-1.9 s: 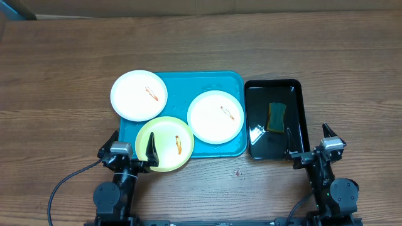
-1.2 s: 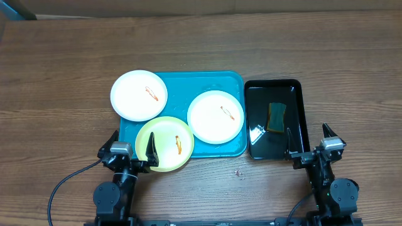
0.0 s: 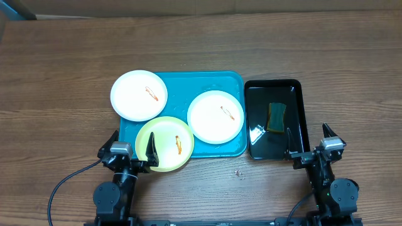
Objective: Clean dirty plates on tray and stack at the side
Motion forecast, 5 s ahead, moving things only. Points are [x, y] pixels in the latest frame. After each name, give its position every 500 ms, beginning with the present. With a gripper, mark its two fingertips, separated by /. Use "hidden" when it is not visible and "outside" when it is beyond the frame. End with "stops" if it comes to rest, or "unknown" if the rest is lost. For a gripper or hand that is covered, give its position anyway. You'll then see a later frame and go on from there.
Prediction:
robot's left gripper: [118, 132]/[151, 133] [118, 132]/[151, 133] [118, 132]/[151, 133] [117, 132]/[149, 132] [116, 132]/[149, 132] [111, 128]/[146, 129] [111, 106]/[147, 103] [151, 94]/[166, 92] [178, 105]/[194, 106] [183, 110]/[193, 110] [186, 107]/[192, 107]
robot's right gripper: [288, 130]/[322, 125] [288, 130]/[322, 125] [288, 130]/[322, 125] [288, 130]/[322, 125] [285, 131]/[319, 124] [293, 129]/[328, 123] [297, 85]/[337, 84] [282, 85]/[307, 88] [275, 102]/[297, 108] [271, 114]/[290, 119] [272, 115]/[291, 120]

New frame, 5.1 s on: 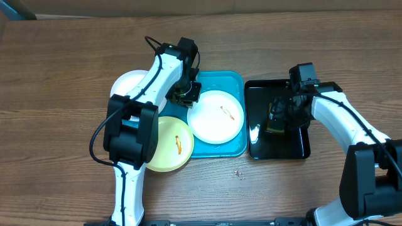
white plate: [215, 117] [215, 100] [215, 100] [215, 100] [214, 100] [212, 106] stops
robot's left gripper: [188, 106]/[191, 106] [188, 91]/[196, 92] [182, 109]/[193, 110] [183, 108]/[192, 107] [188, 112]/[192, 112] [181, 107]/[188, 108] [181, 105]/[190, 106] [179, 105]/[192, 107] stops
robot's right gripper: [272, 116]/[291, 121] [272, 119]/[291, 124] [272, 116]/[291, 122] [272, 117]/[291, 122] [272, 118]/[291, 123] [273, 120]/[292, 125] [273, 131]/[274, 131] [269, 107]/[285, 111] [268, 117]/[280, 119] [273, 112]/[274, 112] [264, 111]/[281, 115]

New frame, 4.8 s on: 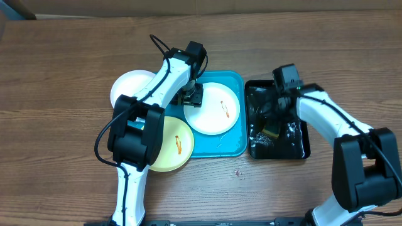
green and yellow sponge: [273, 124] [272, 124] [276, 118] [278, 112] [272, 107] [256, 103] [235, 99] [230, 99] [228, 98] [224, 88] [242, 88]
robot's left gripper: [177, 104]/[195, 106] [178, 103]/[195, 105] [183, 103]/[191, 104] [185, 101]/[192, 102] [189, 101]/[189, 101] stops
robot's right gripper: [264, 112]/[279, 115] [266, 124]/[281, 128] [276, 125]/[276, 125] [280, 111]/[281, 111] [274, 111]/[274, 111] [247, 91]/[247, 91] [235, 100]/[235, 100] [232, 101]/[239, 99] [231, 103]/[233, 102] [213, 107]/[214, 107] [256, 86]/[256, 86]

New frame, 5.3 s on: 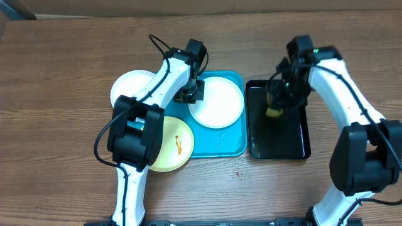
white plate: [216, 102] [216, 102] [216, 105] [209, 85] [227, 73] [244, 74] [250, 75] [256, 75] [204, 76] [112, 76] [62, 82]
green and yellow sponge: [275, 104] [274, 116] stops
robot's left gripper: [189, 102]/[191, 102] [184, 102]/[195, 103] [189, 105]/[189, 105] [177, 79]/[177, 79] [195, 63]/[195, 63] [238, 60]/[238, 60] [248, 53]/[248, 53] [245, 56]/[245, 56] [166, 50]/[166, 50] [44, 78]/[44, 78] [36, 98]/[36, 97]
robot's right gripper: [273, 108]/[273, 108] [269, 112]/[284, 114] [306, 88]/[334, 100] [316, 83]/[343, 96] stops

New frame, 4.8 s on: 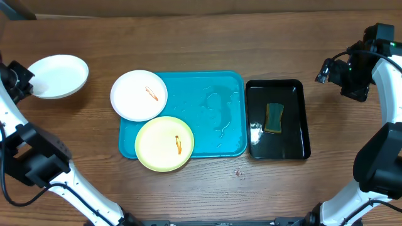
white plate: [58, 77] [68, 91] [72, 99] stops
yellow-green plate: [165, 144] [165, 144] [165, 144] [165, 144] [165, 144] [166, 144] [170, 147] [176, 147] [182, 137] [183, 137] [188, 140]
robot's left gripper: [32, 92]/[32, 92] [44, 105]/[45, 104] [59, 117]/[71, 102] [109, 110]/[129, 99] [124, 162]/[143, 153] [136, 175]/[150, 166] [144, 172]/[152, 167] [151, 169]/[151, 169] [161, 144]/[161, 144] [155, 148]/[163, 144] [156, 157]/[164, 153]

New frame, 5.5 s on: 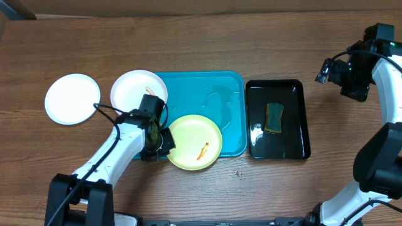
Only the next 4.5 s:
yellow-green plate: [193, 143] [195, 121] [200, 120] [203, 125] [203, 125] [207, 122] stops
robot's left gripper: [166, 152]/[166, 152] [168, 119]/[168, 119] [173, 129]/[178, 128] [173, 97]/[188, 100] [178, 107]/[188, 110] [181, 109]/[188, 111] [184, 115]/[184, 115] [177, 124]/[184, 123] [176, 122]/[185, 121] [176, 119]/[186, 118]
robot's right gripper: [316, 80]/[344, 94] [316, 80]/[344, 94] [316, 80]/[344, 94] [309, 79]/[334, 94] [306, 83]/[327, 97] [311, 92]/[331, 104] [306, 98]/[324, 107] [272, 128]/[287, 131] [274, 135]/[288, 137] [267, 108]/[282, 111]

